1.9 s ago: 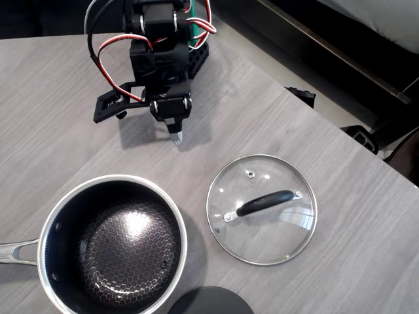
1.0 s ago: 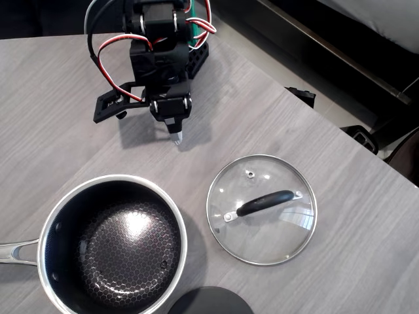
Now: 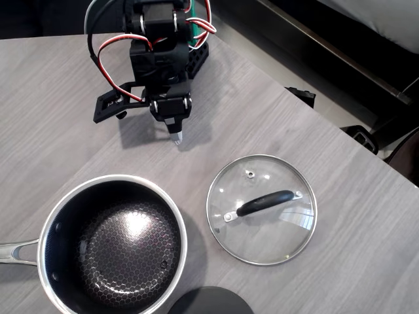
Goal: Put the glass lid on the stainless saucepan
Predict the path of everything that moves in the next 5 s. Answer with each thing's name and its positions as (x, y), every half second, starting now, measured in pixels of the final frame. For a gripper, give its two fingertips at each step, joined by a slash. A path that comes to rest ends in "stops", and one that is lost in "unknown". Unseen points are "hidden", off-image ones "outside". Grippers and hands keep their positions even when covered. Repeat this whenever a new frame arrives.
glass lid with black handle: (262, 210) (262, 210) (262, 210) (262, 210) (261, 206) (259, 202) (282, 199) (195, 231) (119, 246) (105, 251) (105, 254)
gripper: (177, 139)/(177, 139) (178, 139)/(178, 139) (199, 139)/(199, 140) (271, 179)/(274, 189) (268, 184)/(276, 211) (262, 190)/(264, 200) (282, 184)/(283, 187) (225, 202)/(225, 205) (106, 227)/(105, 231) (102, 248)/(100, 251) (106, 251)/(104, 255)

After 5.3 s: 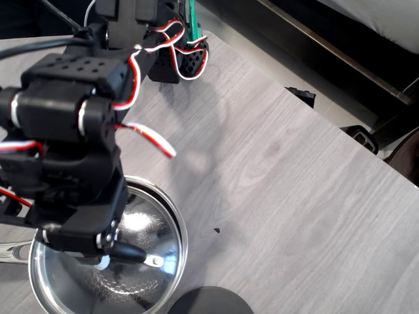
glass lid with black handle: (105, 256) (138, 254) (127, 243) (112, 245) (113, 247) stops
gripper: (109, 255)/(108, 259) (126, 250)/(125, 254) (114, 244)/(112, 248) (99, 249)/(97, 253) (102, 254)/(100, 258) (101, 251)/(93, 269) (109, 205)/(101, 224) (184, 129)/(184, 129) (179, 137)/(179, 137) stops

